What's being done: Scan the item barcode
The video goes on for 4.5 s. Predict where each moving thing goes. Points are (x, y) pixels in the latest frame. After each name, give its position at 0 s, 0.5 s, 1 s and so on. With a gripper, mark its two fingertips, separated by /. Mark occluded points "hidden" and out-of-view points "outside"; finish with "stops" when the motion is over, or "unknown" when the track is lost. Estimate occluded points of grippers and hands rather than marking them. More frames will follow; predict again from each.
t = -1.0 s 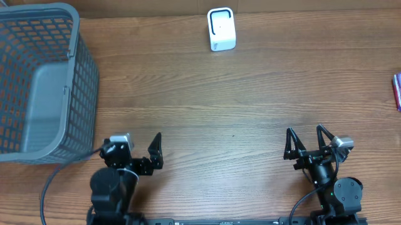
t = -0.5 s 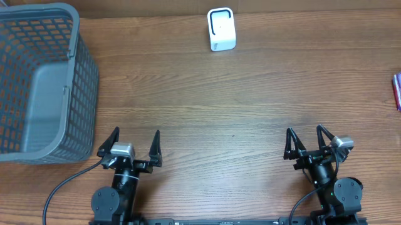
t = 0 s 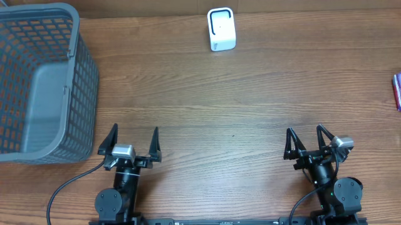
robot's right gripper: (289, 129)/(317, 126) (289, 129)/(317, 126) (289, 129)/(317, 126) (289, 129)/(317, 126) (289, 129)/(317, 126) (296, 128)/(330, 124) stops

